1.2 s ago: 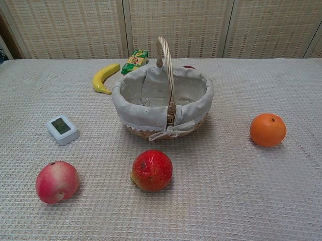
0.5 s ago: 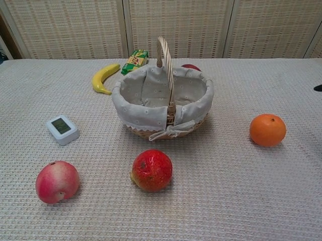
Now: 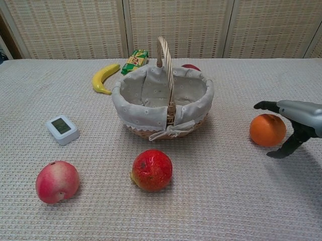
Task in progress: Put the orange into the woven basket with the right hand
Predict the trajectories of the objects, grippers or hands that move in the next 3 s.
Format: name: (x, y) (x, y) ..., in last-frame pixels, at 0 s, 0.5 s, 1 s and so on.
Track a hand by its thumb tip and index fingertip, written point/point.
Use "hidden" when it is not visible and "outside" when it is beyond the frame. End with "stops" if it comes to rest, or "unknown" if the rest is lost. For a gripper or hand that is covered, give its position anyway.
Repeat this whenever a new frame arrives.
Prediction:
orange: (268, 130) (267, 127) (243, 96) (202, 68) (188, 94) (185, 110) (186, 109)
grey robot hand with black fingers: (268, 154)/(255, 107) (253, 137)/(248, 105) (228, 97)/(229, 81) (186, 69)/(188, 53) (180, 84)/(181, 69) (226, 91)/(232, 77) (286, 109)/(293, 94)

